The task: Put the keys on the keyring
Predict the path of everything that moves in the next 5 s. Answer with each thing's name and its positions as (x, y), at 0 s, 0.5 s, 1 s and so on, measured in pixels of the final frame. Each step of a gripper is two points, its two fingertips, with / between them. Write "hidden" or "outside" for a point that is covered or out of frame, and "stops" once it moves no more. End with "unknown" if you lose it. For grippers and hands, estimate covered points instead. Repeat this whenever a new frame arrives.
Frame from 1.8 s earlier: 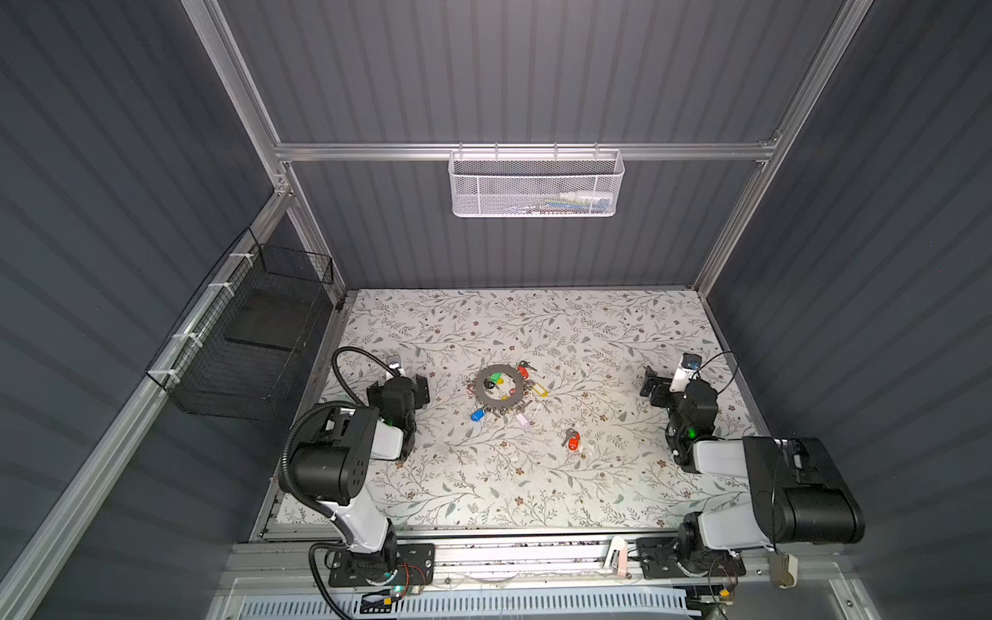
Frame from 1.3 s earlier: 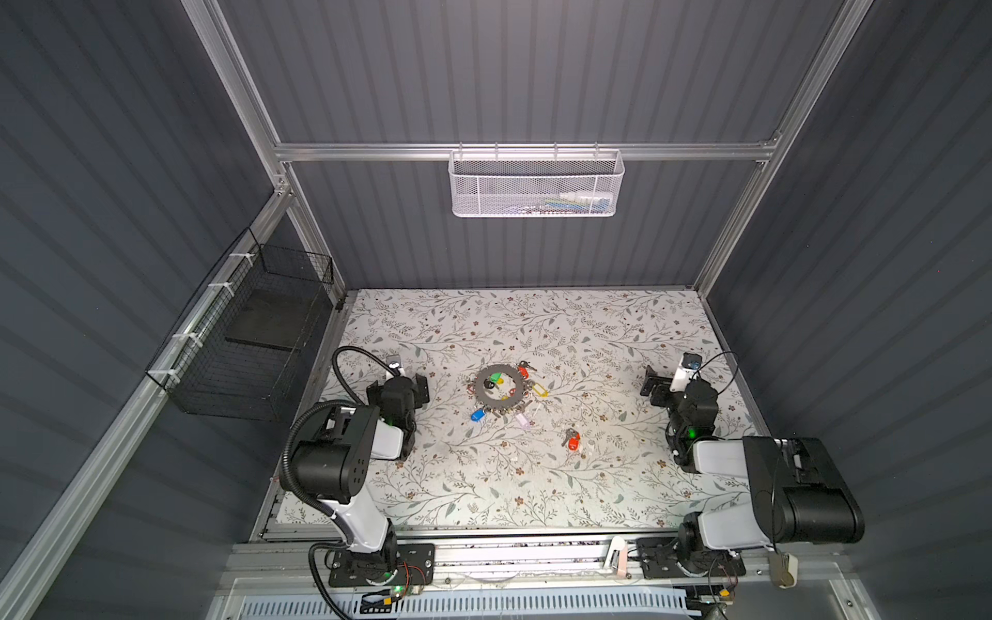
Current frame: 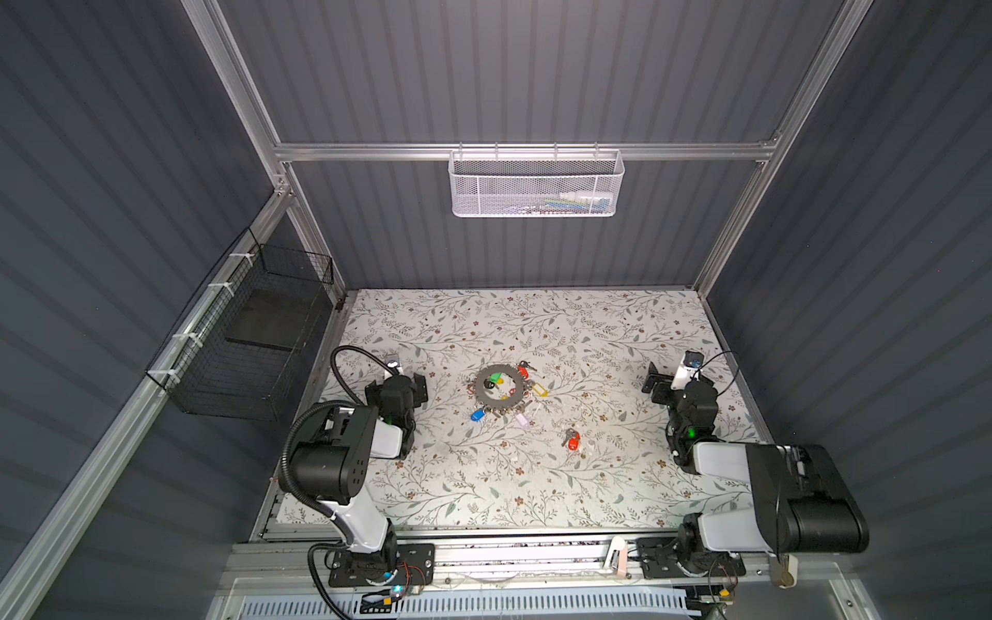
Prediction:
robot's left gripper: (376, 382)/(413, 376) (381, 368)/(418, 355) (449, 394)/(477, 389) (480, 407)/(498, 405) (483, 410)/(499, 409) (490, 409)/(501, 408) stops
robot's right gripper: (651, 364)/(690, 370) (679, 337)/(709, 359) (600, 375)/(628, 386) (570, 390)/(597, 396) (566, 391)/(591, 397) (564, 392)/(588, 398) (562, 394)/(586, 401) (561, 394)/(585, 401) (560, 396)/(584, 403) (551, 398)/(572, 404) (546, 401)/(564, 408)

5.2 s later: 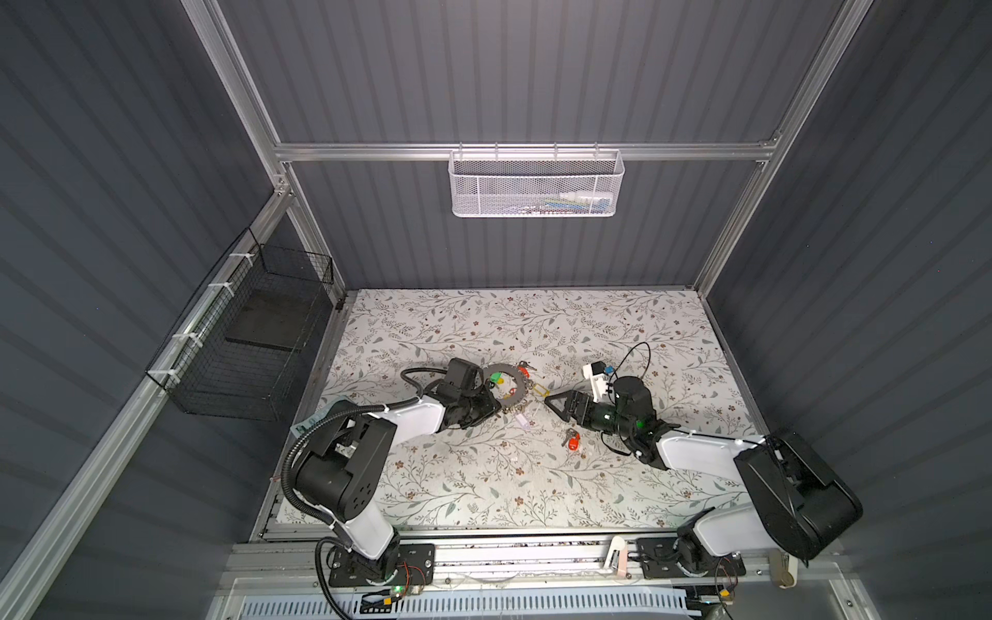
large metal keyring with tagged keys: (499, 388) (499, 388) (500, 388) (501, 389) (504, 385) (487, 395) (498, 389) (508, 383) (533, 413) (539, 433) (539, 433)
robot's left gripper: (493, 411)/(501, 406) (493, 413)/(500, 408) (496, 411)/(500, 408) (490, 413)/(490, 413) (484, 385)/(485, 385) (485, 363)/(485, 363) (494, 362)/(494, 362) (509, 367)/(509, 368) (532, 390)/(532, 391) (540, 403)/(540, 403) (540, 410)/(540, 410)
robot's right gripper: (546, 401)/(564, 408) (545, 400)/(564, 407) (545, 400)/(564, 407) (545, 401)/(564, 407) (549, 394)/(570, 398) (558, 391)/(580, 393) (566, 390)/(588, 388) (581, 378)/(607, 375) (566, 395)/(581, 380) (553, 412)/(561, 395) (549, 414)/(554, 400)

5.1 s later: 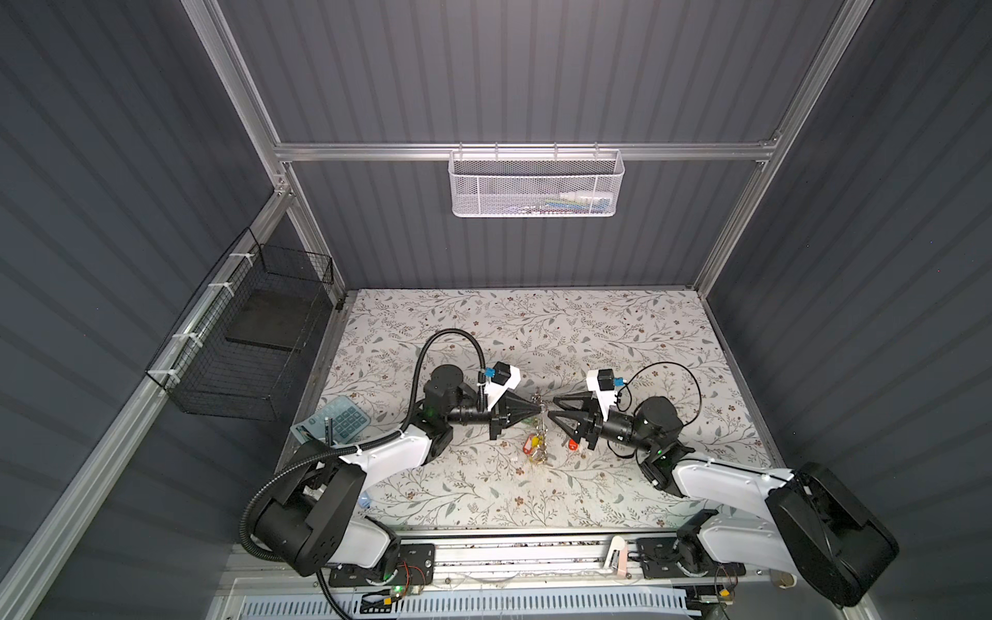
large metal keyring with tagged keys: (539, 432) (544, 436) (544, 436) (542, 437) (541, 437) (541, 437) (540, 437) (537, 435) (527, 432) (517, 430) (514, 429)
robot's left gripper: (541, 410)/(541, 411) (543, 413)/(543, 414) (543, 412)/(543, 413) (543, 411)/(544, 415) (543, 413)/(544, 416) (544, 416)/(544, 417) (545, 414)/(545, 415) (540, 400)/(540, 400) (522, 391)/(522, 391) (510, 397)/(510, 397) (507, 399)/(508, 400)
robot's right gripper: (549, 414)/(553, 400) (546, 413)/(548, 407) (547, 412)/(547, 411) (547, 413)/(547, 412) (546, 414)/(547, 413) (546, 415)/(546, 414) (548, 414)/(552, 402) (579, 389)/(593, 380) (599, 427)/(614, 426) (573, 438)/(589, 433) (568, 438)/(581, 433)

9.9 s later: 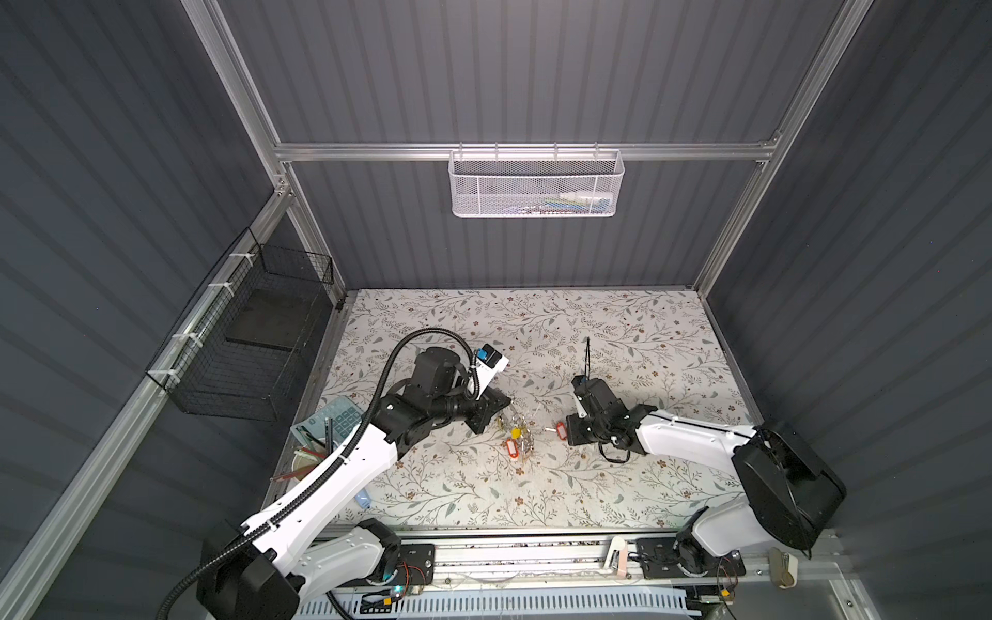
key with red tag: (561, 431) (555, 439) (555, 439) (555, 439) (555, 439) (557, 434) (563, 422) (562, 414) (560, 407) (549, 413) (543, 417)
robot's left gripper: (510, 402)/(510, 402) (510, 402)/(510, 402) (510, 402)/(510, 402) (510, 403)/(511, 403) (511, 403)/(511, 403) (511, 403)/(511, 403) (510, 402)/(510, 403) (512, 395)/(513, 396) (520, 404)/(521, 404) (531, 412)/(531, 413) (532, 409)/(532, 410)
robot's right gripper: (570, 427)/(571, 427) (564, 428)/(569, 427) (563, 430)/(573, 428) (564, 434)/(574, 435) (563, 433)/(569, 434) (565, 433)/(566, 433) (570, 410)/(571, 410) (561, 407)/(561, 406) (563, 396)/(563, 395) (548, 407)/(548, 406) (546, 410)/(546, 409)

